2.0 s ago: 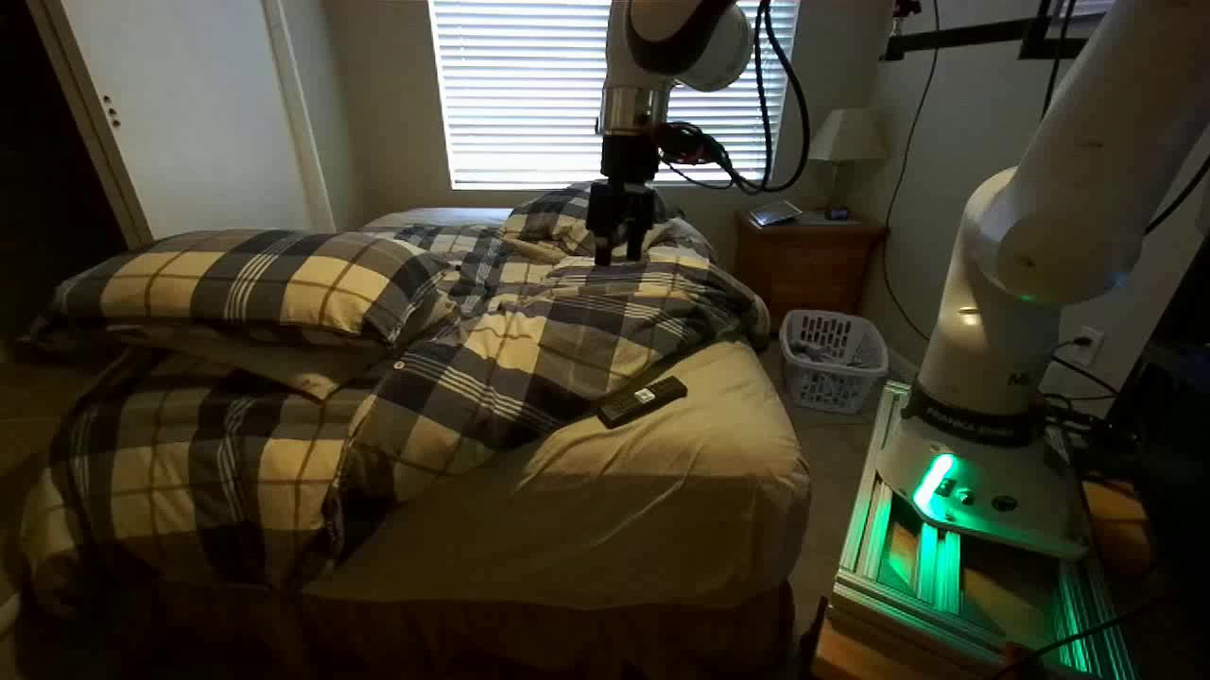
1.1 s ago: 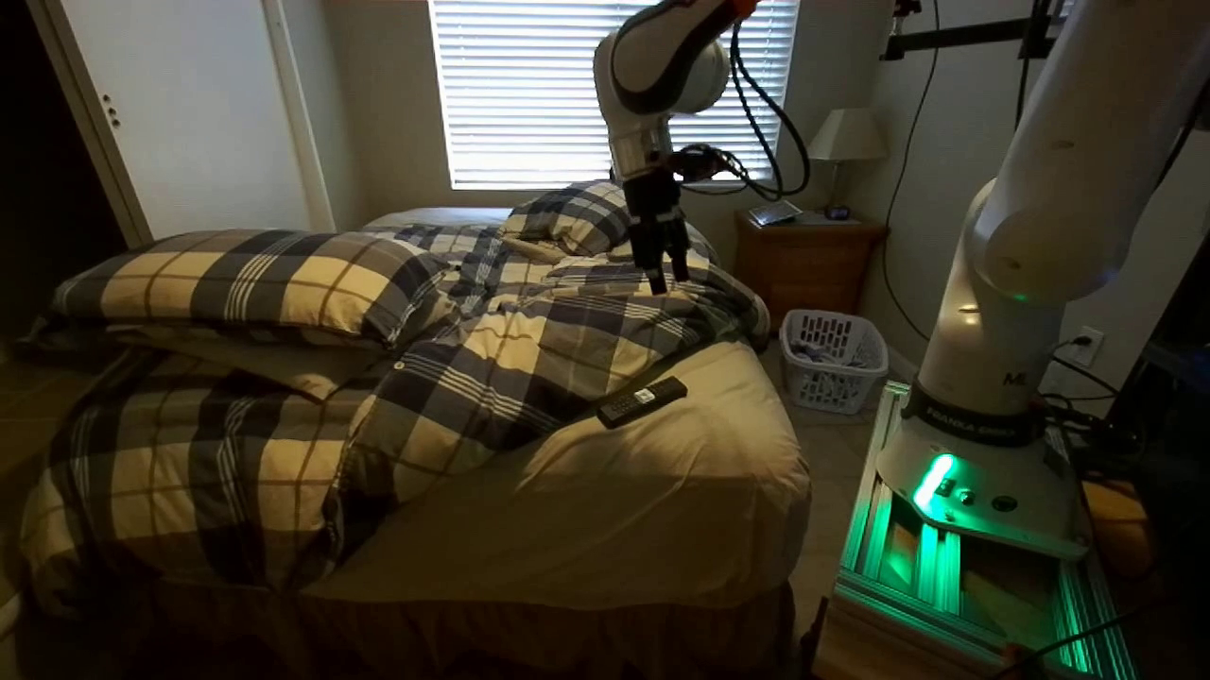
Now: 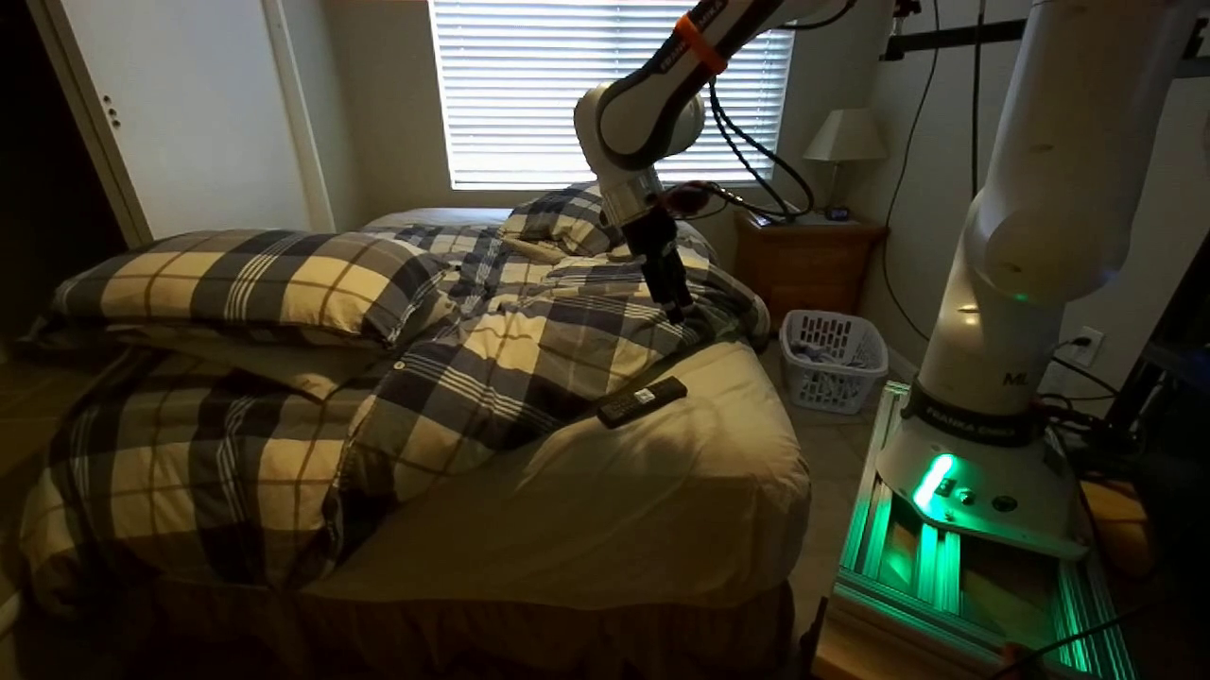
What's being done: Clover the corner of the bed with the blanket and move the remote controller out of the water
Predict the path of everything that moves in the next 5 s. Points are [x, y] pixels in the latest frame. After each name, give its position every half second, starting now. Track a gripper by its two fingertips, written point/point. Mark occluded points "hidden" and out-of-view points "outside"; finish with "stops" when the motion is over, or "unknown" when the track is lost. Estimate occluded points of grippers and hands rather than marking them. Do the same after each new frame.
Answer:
gripper: [688, 304]/[679, 321] [688, 303]/[679, 321] [687, 304]/[679, 321] [680, 315]/[678, 342] [661, 323]/[659, 352] [660, 324]/[658, 352] [670, 340]/[681, 367] [657, 345]/[671, 375] [640, 360]/[653, 390] [637, 384]/[649, 411] [636, 394]/[645, 413]

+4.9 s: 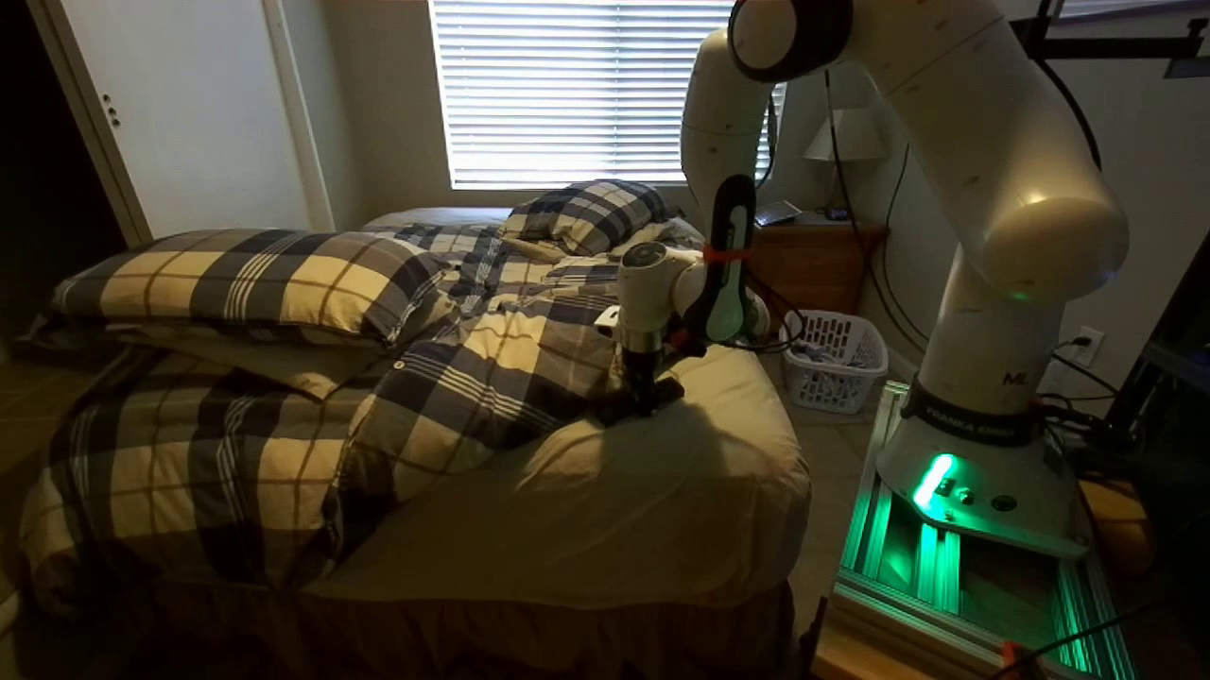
black remote controller: [641, 402] [639, 399] [653, 401] [668, 405] stops
gripper: [637, 394]/[645, 413] [636, 391]/[644, 410] [649, 395]/[658, 414] [676, 366]/[684, 385] [679, 326]/[689, 353] [667, 362]/[681, 391] [670, 388]/[681, 410] [671, 396]/[680, 411] [675, 389]/[683, 405] [688, 381]/[698, 399] [678, 374]/[694, 401]

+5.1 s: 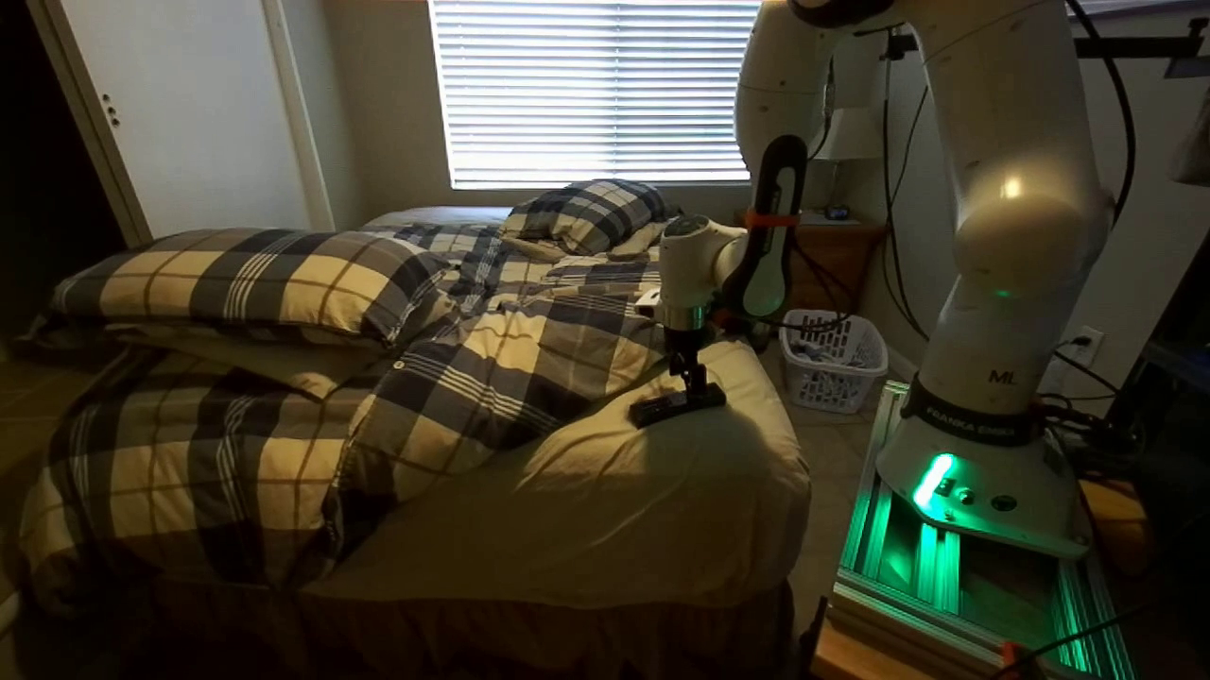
black remote controller: [677, 404] [677, 404] [677, 400] [677, 375] [672, 331] [671, 327] [658, 272] [616, 229] [575, 225] [546, 229] [545, 233]
gripper: [676, 375]/[692, 402] [666, 394]/[681, 417] [668, 399]/[677, 414] [666, 371]/[675, 386] [666, 323]/[673, 339] [667, 328]/[675, 343] [651, 269]/[655, 285] [608, 224]/[612, 241] [565, 223]/[571, 241] [540, 224]/[548, 241] [540, 228]/[548, 244]

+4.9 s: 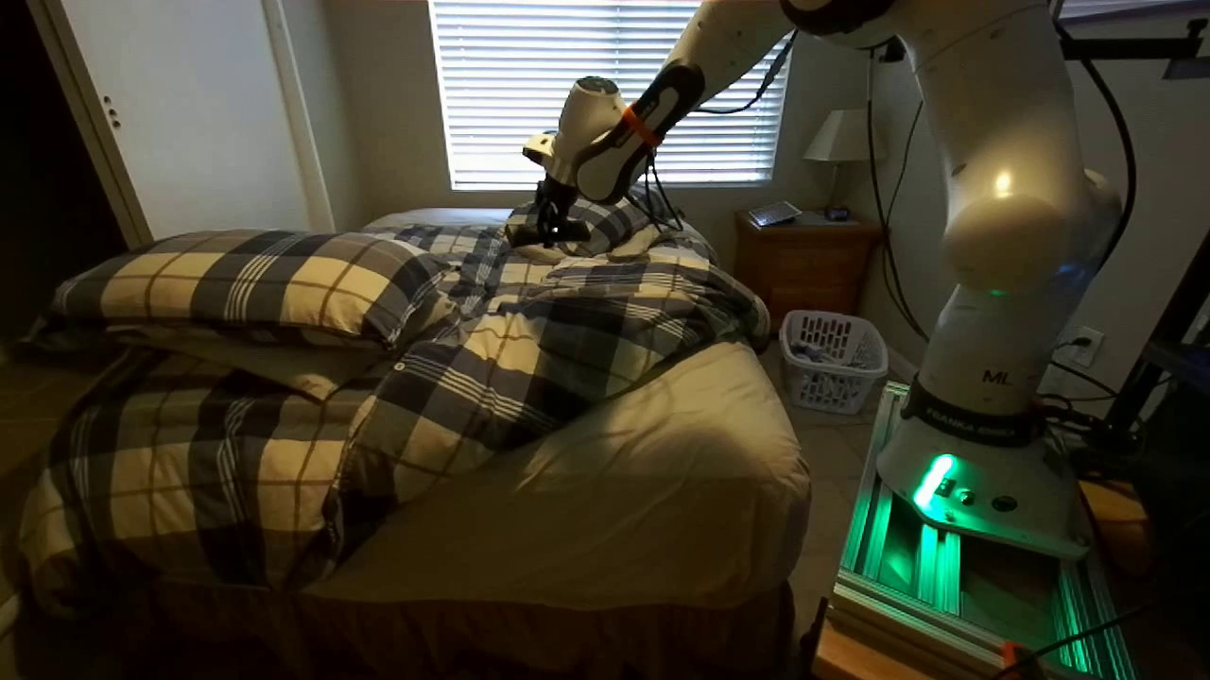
black remote controller: [546, 234] [537, 229] [513, 243] [489, 262] [468, 287] [447, 313] [441, 321] stops
gripper: [540, 228]/[548, 244] [529, 224]/[540, 241] [502, 227]/[517, 244] [486, 226]/[508, 250] [486, 228]/[511, 256] [505, 259]/[523, 283] [530, 283]/[542, 302] [548, 299]/[555, 313] [557, 312]/[558, 316] [550, 302]/[550, 303] [551, 299]/[551, 299]

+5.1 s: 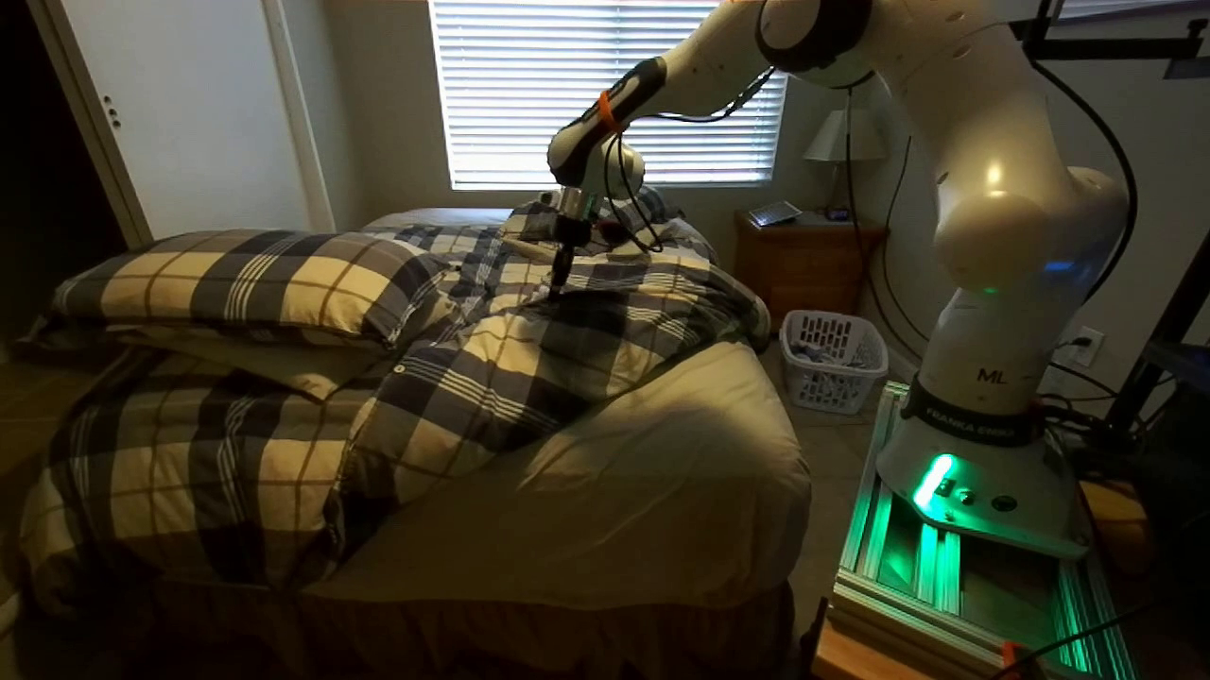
black remote controller: [441, 321] [446, 322] [456, 325] [464, 328] [465, 329] stops
plaid blanket: [401, 378] [403, 380] [406, 383] [409, 386] [410, 387] [413, 390] [416, 393] [419, 395] stops
gripper: [554, 300]/[554, 300] [594, 318]/[594, 318] [647, 329]/[647, 329] [676, 334]/[676, 334] [676, 334]/[676, 334] [679, 339]/[679, 339] [707, 375]/[708, 375] [740, 386]/[740, 386] [749, 387]/[749, 387] [748, 363]/[742, 368] [775, 254]/[757, 281]

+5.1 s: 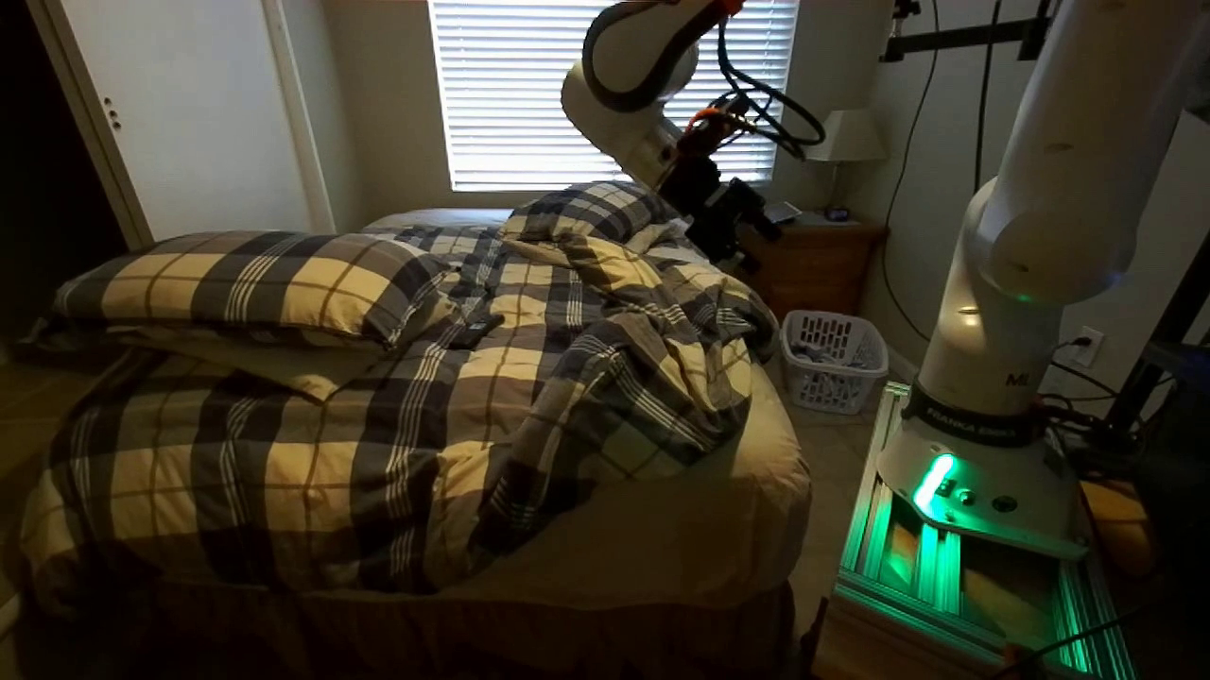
gripper: [777, 238]/[758, 268] [776, 219]/[756, 255] [755, 214]/[731, 253] [703, 208]/[674, 241] [693, 194]/[665, 225] [680, 198]/[653, 228] [636, 219]/[608, 242] [616, 240]/[587, 261] [597, 258]/[579, 274] [619, 274]/[615, 277] [690, 281]/[689, 282]

